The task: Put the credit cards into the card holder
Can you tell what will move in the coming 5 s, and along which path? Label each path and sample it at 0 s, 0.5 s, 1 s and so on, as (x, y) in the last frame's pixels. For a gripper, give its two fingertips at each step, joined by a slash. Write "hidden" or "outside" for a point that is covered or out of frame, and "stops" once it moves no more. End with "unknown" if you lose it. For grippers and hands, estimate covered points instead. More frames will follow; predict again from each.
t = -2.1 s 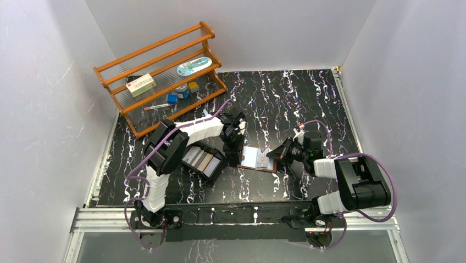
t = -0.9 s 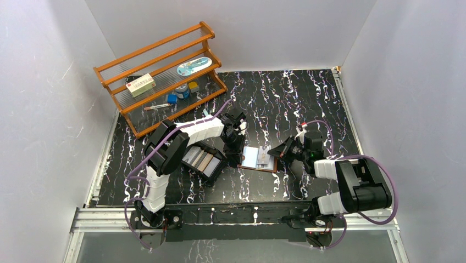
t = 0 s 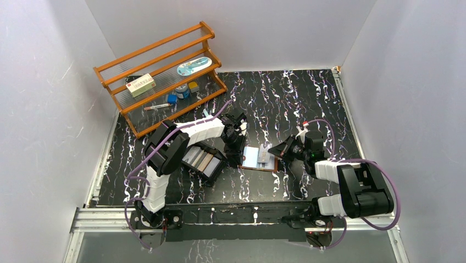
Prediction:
silver patterned credit card: (264, 154) (264, 154) (265, 157) (263, 157) (261, 156) (261, 154) (259, 153) (257, 154) stops
robot's left gripper: (240, 164)/(242, 164) (240, 164)/(242, 164) (240, 164)/(242, 164) (241, 165)/(242, 165) (241, 165)/(242, 165) (242, 165)/(244, 165) (246, 166)/(248, 166) (246, 166)/(248, 166) (246, 166)/(248, 166) (242, 150)/(249, 150) (244, 145)/(250, 144)
robot's right gripper: (270, 150)/(270, 150) (269, 150)/(269, 150) (268, 156)/(268, 156) (267, 156)/(267, 156) (264, 155)/(264, 155) (261, 153)/(263, 154) (264, 153)/(268, 156) (261, 153)/(266, 155) (258, 156)/(261, 157) (262, 144)/(268, 145) (258, 143)/(264, 144)

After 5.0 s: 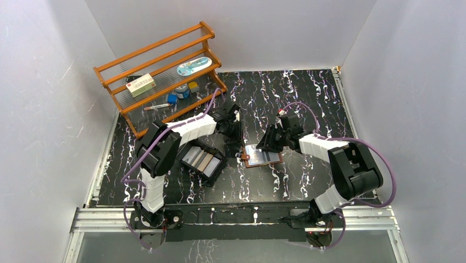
robot's left gripper: (241, 147)/(244, 147) (242, 149)/(242, 149) (246, 147)/(250, 147) (249, 151)/(255, 151) (246, 153)/(253, 153) (248, 154)/(254, 153) (252, 153)/(258, 152) (254, 152)/(256, 152) (256, 153)/(258, 153) (258, 154)/(259, 154) (260, 154)/(261, 154)
robot's right gripper: (257, 147)/(263, 149) (254, 152)/(259, 155) (260, 154)/(265, 156) stops

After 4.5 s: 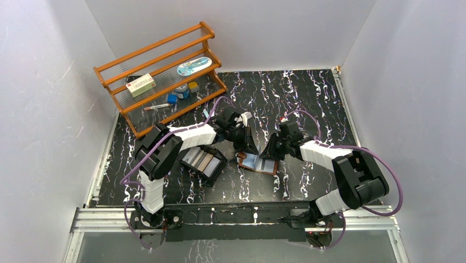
robot's left gripper: (258, 154)/(258, 154) (259, 155)/(261, 155) (261, 154)/(261, 154) (261, 154)/(261, 154) (261, 154)/(261, 154) (256, 158)/(257, 158) (259, 157)/(261, 156) (259, 157)/(262, 157) (252, 156)/(255, 156) (227, 135)/(233, 134) (203, 148)/(212, 149)
robot's right gripper: (261, 156)/(264, 157) (262, 155)/(265, 156) (262, 155)/(265, 156) (262, 155)/(265, 156) (263, 155)/(266, 156) (264, 155)/(269, 157) (268, 153)/(273, 155) (273, 149)/(279, 152) (268, 147)/(275, 150) (262, 147)/(268, 150) (263, 146)/(269, 149)

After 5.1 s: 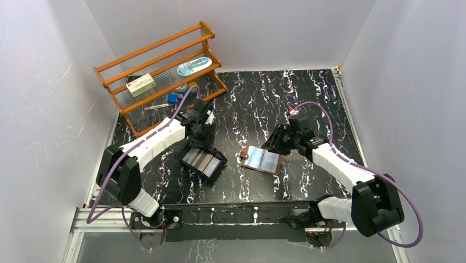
grey credit card with black stripe: (191, 154) (191, 154) (191, 155) (193, 156) (193, 156) (192, 156) (191, 154) (191, 152) (190, 150) (190, 145) (198, 138)
robot's left gripper: (202, 148)/(211, 149) (193, 150)/(204, 153) (194, 152)/(204, 155) (198, 154)/(204, 155) (199, 154)/(203, 156) (198, 154)/(202, 155) (200, 151)/(201, 151) (198, 149)/(198, 149) (192, 142)/(192, 142) (190, 138)/(190, 138) (200, 130)/(200, 130)
robot's right gripper: (262, 146)/(269, 150) (251, 150)/(257, 153) (242, 155)/(248, 159) (238, 159)/(245, 162) (227, 163)/(234, 166) (218, 164)/(225, 168) (219, 160)/(225, 163) (219, 160)/(226, 163) (220, 159)/(226, 161) (219, 156)/(227, 158) (247, 139)/(256, 141)

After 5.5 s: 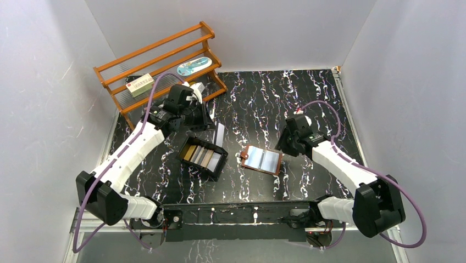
grey credit card with black stripe: (219, 134) (242, 146) (250, 147) (252, 150) (253, 152) (256, 154) (256, 156) (254, 157) (256, 159) (260, 159) (263, 161)
robot's left gripper: (216, 128)/(216, 128) (240, 139)/(240, 139) (249, 140)/(249, 140) (250, 143)/(250, 143) (250, 146)/(250, 146) (254, 147)/(254, 147) (252, 150)/(252, 150) (250, 151)/(250, 151) (253, 152)/(253, 152) (252, 154)/(252, 154) (256, 155)/(256, 155)
robot's right gripper: (275, 148)/(284, 151) (274, 157)/(281, 160) (270, 156)/(277, 158) (269, 155)/(276, 158) (267, 155)/(272, 157) (269, 159)/(272, 160) stops

